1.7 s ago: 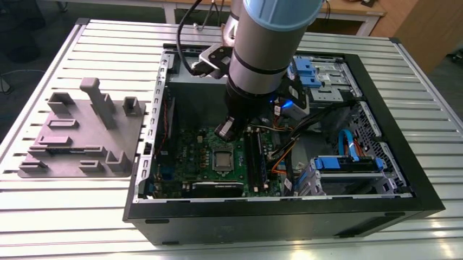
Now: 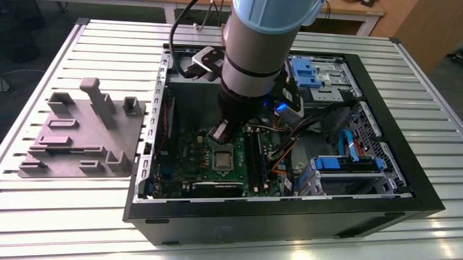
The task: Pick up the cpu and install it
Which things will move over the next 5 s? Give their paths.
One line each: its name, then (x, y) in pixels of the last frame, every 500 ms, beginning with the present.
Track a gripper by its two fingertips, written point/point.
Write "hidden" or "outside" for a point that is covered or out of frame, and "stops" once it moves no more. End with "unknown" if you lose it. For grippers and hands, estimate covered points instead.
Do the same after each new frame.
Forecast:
gripper: (233, 142)/(233, 142) (233, 142)/(233, 142) (235, 142)/(235, 142) (242, 141)/(242, 142) (246, 139)/(246, 140) (247, 137)/(246, 137) (249, 135)/(249, 135) (251, 132)/(251, 132) (250, 129)/(250, 129) (247, 128)/(247, 128) (246, 126)/(246, 126)

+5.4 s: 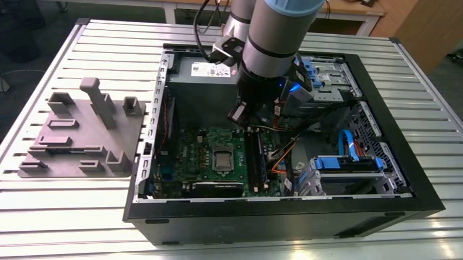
gripper: (245, 126)/(245, 127) (244, 129)/(244, 129) (245, 131)/(245, 131) (245, 134)/(245, 134) (245, 134)/(245, 134) (245, 134)/(245, 134) (245, 134)/(245, 134) (245, 134)/(245, 134) (242, 135)/(242, 135) stops

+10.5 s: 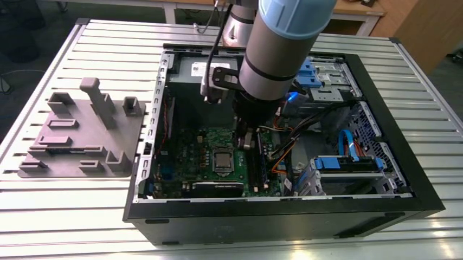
gripper: (241, 147)/(241, 147) (241, 149)/(241, 149) (241, 151)/(241, 151) (241, 152)/(241, 152) (241, 154)/(241, 154) (241, 155)/(241, 155) (241, 157)/(241, 157) (241, 158)/(241, 158) (241, 160)/(241, 160) stops

